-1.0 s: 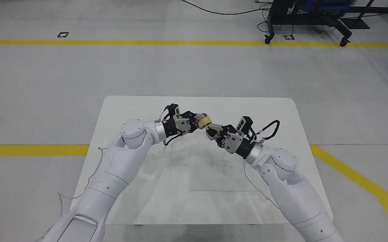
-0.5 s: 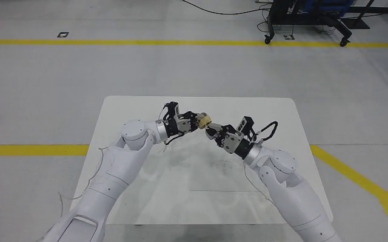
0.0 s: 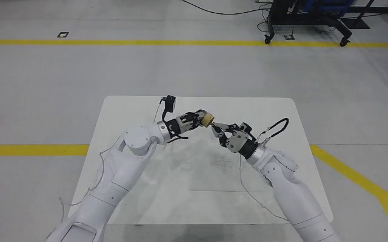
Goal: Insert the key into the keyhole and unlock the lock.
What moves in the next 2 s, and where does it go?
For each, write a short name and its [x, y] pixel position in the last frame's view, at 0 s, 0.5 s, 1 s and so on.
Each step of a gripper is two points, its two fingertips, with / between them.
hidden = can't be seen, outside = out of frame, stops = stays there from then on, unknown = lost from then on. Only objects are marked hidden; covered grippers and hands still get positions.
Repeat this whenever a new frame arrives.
brass padlock: [205, 118] [204, 117] [206, 124] [214, 156] [209, 160]
small key: [213, 125] [212, 124] [213, 132] [216, 165] [210, 169]
robot's left gripper: [208, 114]/[208, 113] [203, 109]/[204, 109] [206, 115]/[206, 115] [213, 154]/[214, 154] [199, 144]/[220, 135]
robot's right gripper: [212, 123]/[212, 123] [215, 122]/[215, 123] [269, 104]/[244, 127] [279, 104]/[252, 127] [279, 104]/[252, 127]

